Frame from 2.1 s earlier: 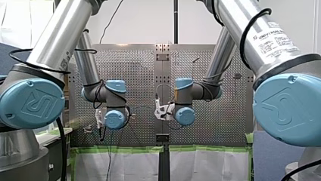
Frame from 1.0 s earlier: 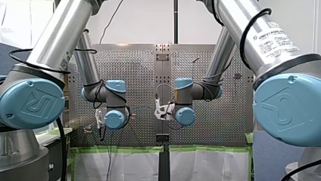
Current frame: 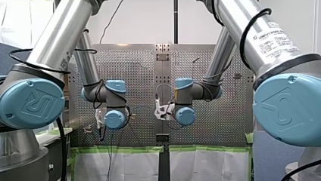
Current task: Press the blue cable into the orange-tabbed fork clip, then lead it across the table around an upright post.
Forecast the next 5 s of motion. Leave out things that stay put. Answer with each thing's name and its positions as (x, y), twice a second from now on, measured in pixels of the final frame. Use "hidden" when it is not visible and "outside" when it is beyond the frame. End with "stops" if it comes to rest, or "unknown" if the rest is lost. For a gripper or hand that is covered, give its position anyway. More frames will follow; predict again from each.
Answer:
blue cable: (120, 125) (120, 125) (120, 125) (120, 125) (120, 125) (120, 125) (119, 126) (118, 126) (117, 124) (115, 122) (113, 122)
robot's left gripper: (126, 110) (126, 110) (126, 110) (126, 110) (126, 110) (126, 110) (126, 110) (122, 114) (121, 114) (118, 105) (114, 107)
robot's right gripper: (172, 107) (172, 107) (172, 107) (172, 107) (172, 107) (172, 107) (172, 107) (165, 112) (165, 123) (172, 111) (175, 93)

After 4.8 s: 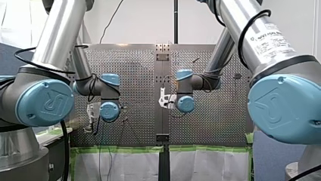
blue cable: (114, 121) (111, 123) (110, 127) (110, 129) (113, 131) (114, 131) (116, 131) (116, 130) stops
robot's left gripper: (116, 106) (111, 110) (109, 120) (107, 121) (110, 125) (113, 126) (115, 124) (116, 123) (117, 126) (114, 124) (113, 124)
robot's right gripper: (176, 99) (170, 99) (164, 112) (167, 118) (168, 122) (169, 126) (171, 125) (173, 125) (174, 125) (177, 123) (180, 120)

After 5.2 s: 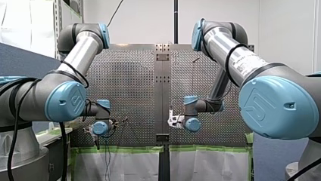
robot's left gripper: (114, 123) (113, 123) (115, 123) (115, 128) (115, 130) (114, 127) (115, 127) (118, 117) (118, 119) (119, 123) (119, 122)

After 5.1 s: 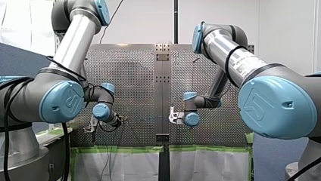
robot's left gripper: (119, 122) (118, 122) (125, 121) (129, 121) (130, 119) (131, 124) (132, 121) (134, 119) stops

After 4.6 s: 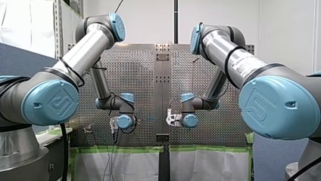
blue cable: (121, 126) (121, 126) (121, 126) (123, 124) (125, 122) (127, 119) (129, 115) (130, 113) (131, 110) (131, 108) (133, 106)
robot's left gripper: (134, 120) (135, 120) (135, 120) (139, 116) (147, 111) (150, 103) (151, 89) (156, 84) (157, 82) (156, 74) (156, 70)
robot's right gripper: (179, 119) (179, 119) (179, 119) (180, 119) (181, 109) (181, 94) (182, 88) (182, 80) (181, 73) (181, 66) (181, 59)

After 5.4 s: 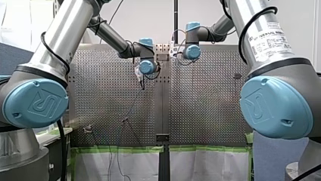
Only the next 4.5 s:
blue cable: (133, 104) (134, 102) (136, 100) (137, 99) (138, 98) (139, 97) (142, 97) (144, 98) (146, 100) (148, 101)
robot's left gripper: (158, 66) (160, 60) (162, 55) (165, 48) (167, 47) (170, 45) (177, 52) (180, 56) (183, 62) (183, 68)
robot's right gripper: (183, 53) (186, 50) (190, 49) (193, 47) (199, 47) (203, 47) (208, 47) (214, 49) (218, 52) (218, 67)

